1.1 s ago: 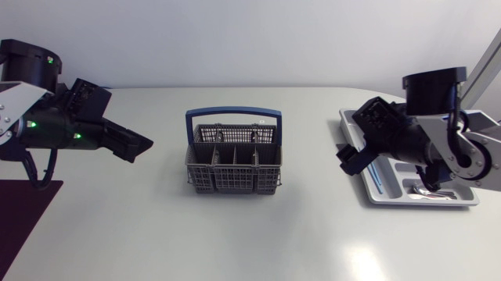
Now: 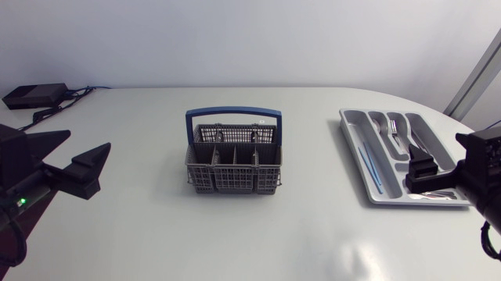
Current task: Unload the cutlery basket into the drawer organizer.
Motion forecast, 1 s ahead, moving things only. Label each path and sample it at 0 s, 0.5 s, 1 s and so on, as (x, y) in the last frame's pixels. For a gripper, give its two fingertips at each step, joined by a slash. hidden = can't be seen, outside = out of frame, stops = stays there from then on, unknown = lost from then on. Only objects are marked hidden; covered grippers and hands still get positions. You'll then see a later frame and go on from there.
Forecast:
robot's left gripper: (70, 131)/(114, 145) (64, 157)/(108, 165) (61, 170)/(105, 173)
robot's right gripper: (406, 148)/(456, 138) (405, 161)/(455, 157) (395, 173)/(441, 173)

